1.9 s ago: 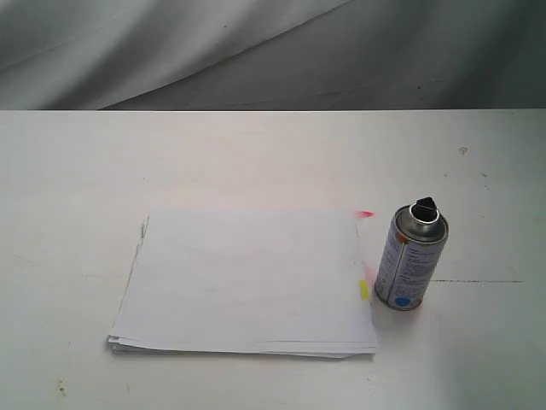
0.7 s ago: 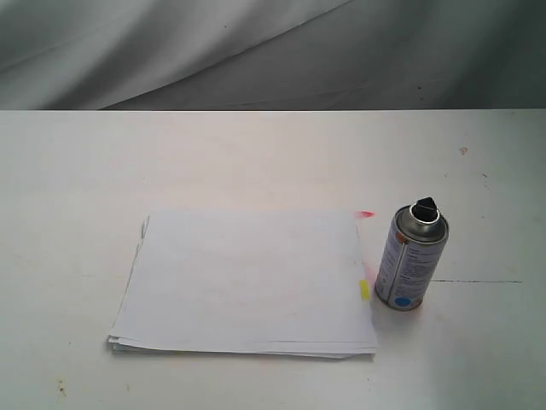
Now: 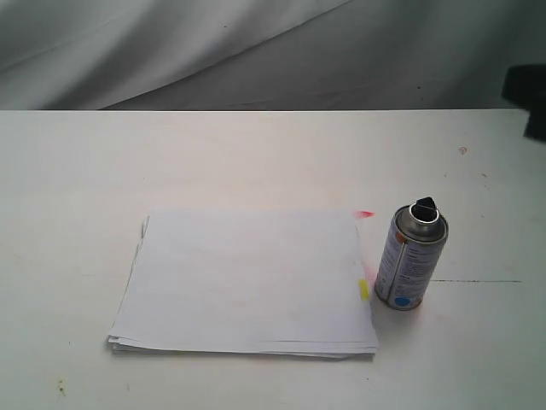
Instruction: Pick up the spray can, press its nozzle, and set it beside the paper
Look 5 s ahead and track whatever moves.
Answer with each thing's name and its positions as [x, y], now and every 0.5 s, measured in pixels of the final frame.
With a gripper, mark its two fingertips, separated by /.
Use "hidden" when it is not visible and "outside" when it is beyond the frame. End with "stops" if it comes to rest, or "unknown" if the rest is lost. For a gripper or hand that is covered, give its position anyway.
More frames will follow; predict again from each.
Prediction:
spray can: [411, 257] [411, 257] [411, 257] [411, 257] [411, 257] [411, 257] [411, 257] [411, 257] [411, 257] [416, 258] [426, 257]
right gripper: [508, 79]/[512, 72] [462, 240]/[466, 234] [468, 289]/[474, 284] [444, 296]/[455, 291] [437, 297]/[474, 288] [403, 289]/[480, 271] [386, 272]/[464, 255] [368, 256]/[449, 241] [369, 253]/[445, 238] [384, 252]/[444, 239] [395, 249]/[455, 234]

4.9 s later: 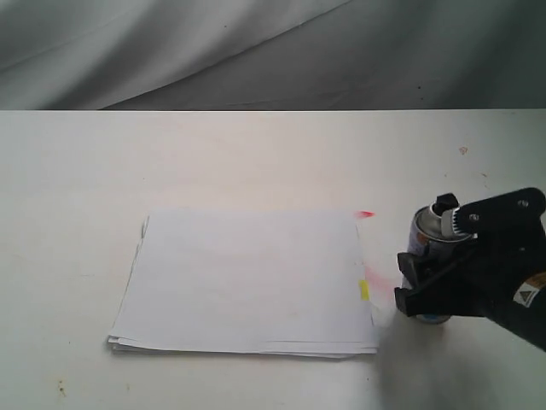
spray can: [435, 262] [392, 237] [349, 212] [315, 191] [321, 191] stops
right gripper: [400, 258]/[462, 241] [375, 212]/[428, 205] [351, 165]/[395, 170] [332, 128]/[368, 142] [335, 130]/[365, 148] [336, 131]/[365, 149] stops

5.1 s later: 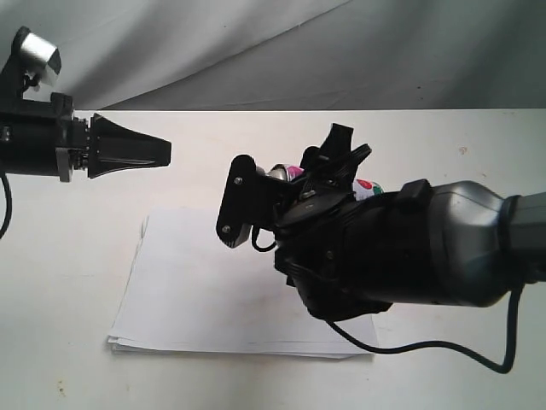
spray can: [324, 190] [324, 191] [325, 192] [325, 192] [325, 193] [326, 194] [326, 195] [326, 195] [327, 195] [330, 196] [339, 199]
left gripper: [169, 156]/[169, 150] [183, 172]/[183, 166] [197, 187]/[197, 181] [211, 202]/[211, 196] [227, 202]/[227, 196] [243, 202]/[243, 196] [250, 199]/[250, 193] [250, 195]/[250, 189] [251, 192]/[251, 186] [253, 194]/[253, 188] [263, 203]/[263, 197]

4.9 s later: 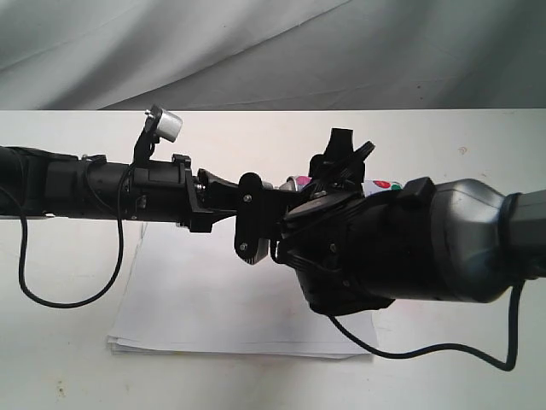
spray can: [339, 199] [338, 201] [338, 202] [317, 202] [312, 202] hidden hidden [431, 142] [399, 151] [389, 158] [394, 142]
left gripper: [263, 202]/[263, 196] [263, 203]/[263, 197] [263, 203]/[263, 197] [235, 205]/[235, 199] [225, 213]/[225, 207] [219, 197]/[219, 191] [219, 177]/[219, 171] [219, 166]/[219, 160] [219, 172]/[219, 166] [219, 188]/[219, 182] [219, 198]/[219, 191]
right gripper: [341, 133]/[370, 145] [341, 135]/[370, 147] [340, 136]/[370, 148] [321, 136]/[355, 148] [317, 136]/[352, 147] [367, 120]/[403, 133] [389, 139]/[429, 138] [380, 162]/[424, 149] [355, 171]/[398, 156] [349, 167]/[392, 154] [359, 144]/[405, 135]

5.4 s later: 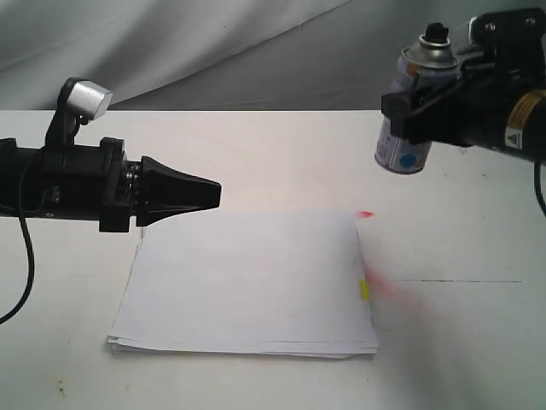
spray can: [417, 102] [415, 183] [398, 206] [401, 213] [403, 219] [405, 224] [407, 230] stops
right gripper: [385, 104]/[438, 98] [385, 184]/[438, 175] [370, 207]/[423, 196] [372, 215]/[426, 202] [369, 217]/[428, 202] [365, 218]/[430, 201] [361, 219]/[432, 200] outside outside outside outside

